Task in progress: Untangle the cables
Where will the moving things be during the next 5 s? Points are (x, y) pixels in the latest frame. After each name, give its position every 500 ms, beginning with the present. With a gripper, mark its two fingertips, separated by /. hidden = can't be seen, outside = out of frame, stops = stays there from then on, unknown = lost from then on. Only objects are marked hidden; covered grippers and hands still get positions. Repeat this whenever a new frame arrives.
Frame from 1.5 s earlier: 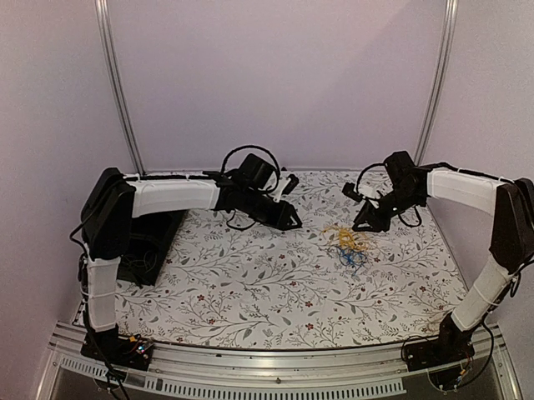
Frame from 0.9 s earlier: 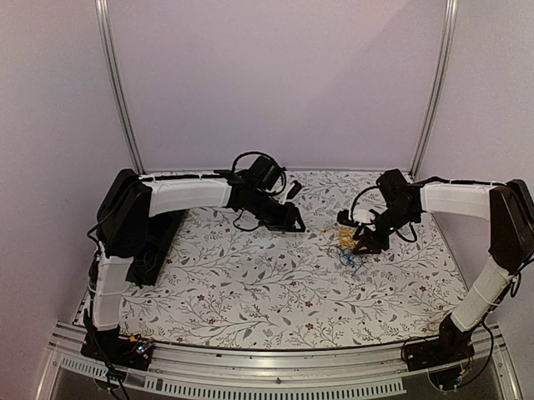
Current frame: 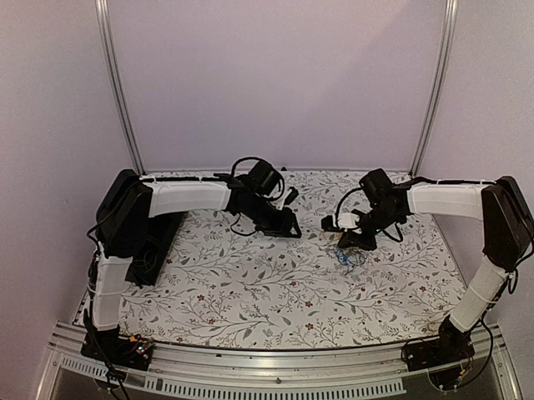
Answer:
blue cable: (350, 257) (339, 251) (328, 246) (317, 240) (315, 242) (311, 243) (304, 171) (293, 128) (295, 151) (313, 192) (318, 190)
blue cable: (350, 257) (339, 253) (328, 249) (316, 245) (315, 248) (313, 249) (306, 245) (313, 246) (322, 248) stops
yellow cable bundle: (348, 240) (344, 241) (340, 243) (335, 244) (335, 245) (334, 248) (335, 246) (349, 245) (359, 245) stops
robot's left gripper: (291, 236)/(300, 236) (303, 212)/(313, 215) (314, 210)/(322, 213) (319, 213)/(324, 214) (318, 217)/(318, 217) (307, 222)/(307, 222) (306, 152)/(306, 152) (278, 28)/(278, 28) (306, 135)/(306, 135) (319, 154)/(319, 154) (324, 152)/(324, 152)
robot's right gripper: (340, 247)/(340, 245) (329, 216)/(329, 216) (326, 218)/(326, 217) (326, 216)/(327, 216) (323, 222)/(327, 212) (309, 246)/(314, 240) (311, 241)/(312, 241) (333, 231)/(334, 231) (350, 207)/(356, 201) (337, 190)/(342, 180) (332, 183)/(338, 173)

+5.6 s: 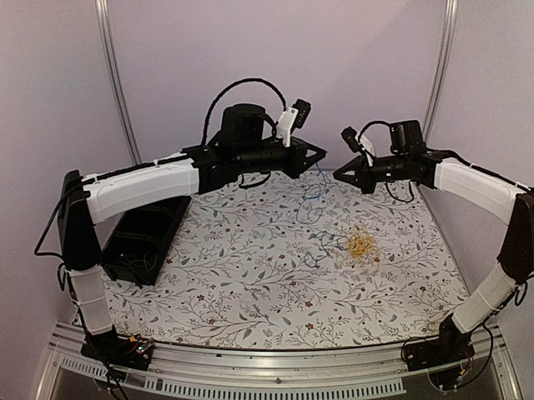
blue cable: (313, 195) (317, 184) (320, 173) (325, 168) (359, 112) (337, 150) (328, 161) (322, 165) (320, 160) (319, 171) (294, 169)
robot's left gripper: (323, 154)/(325, 154) (312, 175)/(328, 182) (323, 195)/(325, 196) (316, 199)/(316, 199) (298, 239)/(298, 239) (283, 213)/(294, 216) (298, 161)/(312, 168) (307, 168)/(320, 173) (294, 177)/(309, 181) (304, 164)/(317, 169) (313, 167)/(313, 167)
robot's right gripper: (335, 176)/(335, 175) (339, 140)/(339, 139) (342, 109)/(342, 108) (355, 83)/(355, 83) (379, 28)/(379, 28) (367, 57)/(367, 57) (342, 77)/(342, 77) (336, 78)/(336, 78) stops

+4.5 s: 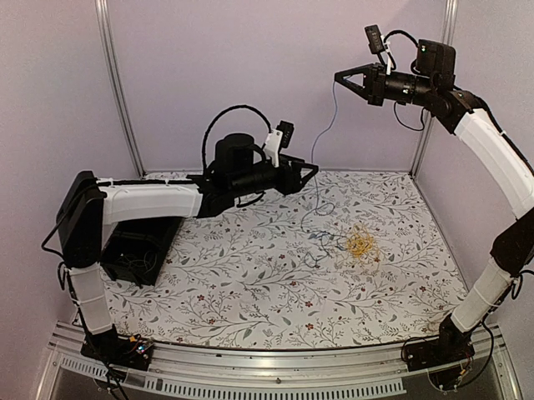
blue cable: (319, 172) (292, 168) (266, 165) (239, 162) (196, 175) (161, 194) (148, 224) (145, 232) stops
robot's left gripper: (304, 164)/(317, 169) (313, 167)/(313, 167) (279, 142)/(279, 142) (234, 125)/(234, 125) (183, 134)/(183, 134) (146, 160)/(146, 160) (134, 193)/(134, 193) (150, 228)/(150, 228) (148, 232)/(158, 230) (136, 193)/(152, 191) (231, 176)/(244, 178)
robot's right gripper: (335, 78)/(335, 78) (334, 81)/(334, 81) (337, 166)/(337, 166) (319, 176)/(323, 175) (320, 176)/(324, 174) (320, 179)/(325, 177) (322, 188)/(327, 185) (323, 191)/(328, 187) (323, 191)/(329, 187) (324, 192)/(329, 189) (326, 230)/(330, 221)

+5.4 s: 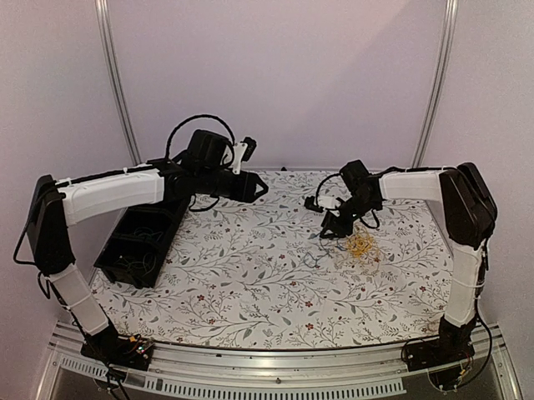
blue cable: (324, 248) (324, 248) (324, 248) (324, 248) (325, 242) (312, 182) (300, 140) (303, 158) (305, 164) (302, 155) (290, 133)
robot's left gripper: (254, 187)/(267, 190) (265, 195)/(277, 199) (292, 241)/(302, 246) (301, 258)/(310, 261) (306, 259)/(306, 259) (279, 143)/(279, 143) (253, 85)/(253, 85) (276, 108)/(276, 108) (282, 108)/(282, 108) (281, 85)/(281, 85) (270, 60)/(270, 60)
robot's right gripper: (321, 237)/(323, 227) (314, 213)/(314, 212) (329, 234)/(331, 226) (332, 243)/(334, 235) (340, 255)/(343, 248) (353, 244)/(354, 244) (354, 243)/(354, 242) (343, 212)/(346, 205) (317, 213)/(321, 205) (309, 207)/(309, 206) (304, 200)/(305, 199)

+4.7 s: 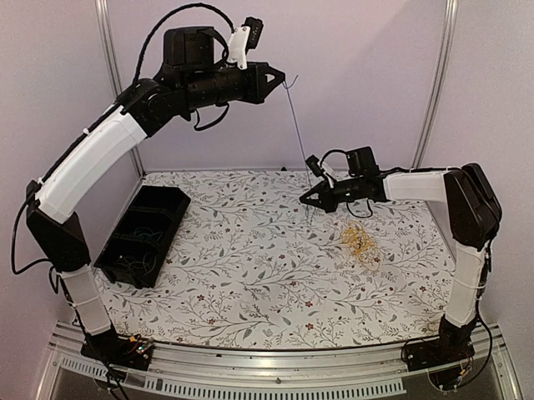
blue cable: (300, 150) (284, 122) (263, 111) (229, 120) (191, 134) (161, 158) (150, 173) (142, 179) (135, 188) (140, 213) (144, 224)
robot's left gripper: (281, 75)/(281, 75) (239, 19)/(239, 19) (198, 2)/(198, 2) (166, 26)/(166, 26) (152, 51)/(152, 51) (130, 57)/(130, 57) (111, 77)/(111, 77) (108, 85)/(108, 85) (96, 99)/(96, 99) (110, 154)/(110, 154) (123, 180)/(123, 180)
robot's right gripper: (303, 201)/(304, 201) (314, 220)/(315, 220) (316, 225)/(322, 222) (318, 217)/(321, 212) (320, 217)/(323, 212) (321, 218)/(324, 212) (321, 219)/(324, 213) (321, 219)/(324, 214) (321, 222)/(324, 217) stops

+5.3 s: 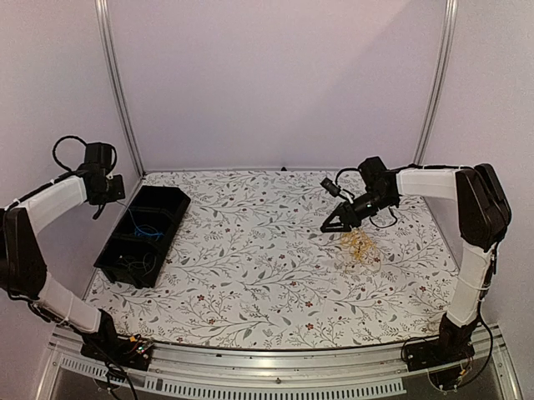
blue cable: (143, 227) (150, 231) (155, 232) (158, 233) (157, 234) (157, 234) (152, 233) stops
robot's left gripper: (111, 192)/(111, 192) (132, 205)/(132, 205) (140, 225)/(140, 225) (132, 216)/(141, 215) (166, 210)/(178, 208) (171, 227)/(178, 226) (171, 224)/(171, 224) (154, 229)/(155, 229) (147, 211)/(159, 210) (191, 179)/(206, 178) (251, 202)/(265, 201)
robot's right gripper: (322, 230)/(325, 225) (323, 233)/(326, 229) (323, 234)/(326, 229) (323, 234)/(326, 229) (323, 234)/(326, 230) (323, 234)/(326, 230) (323, 235)/(326, 231) (324, 235)/(326, 231) (340, 213)/(344, 207) (339, 225)/(346, 218) (329, 224)/(336, 219)

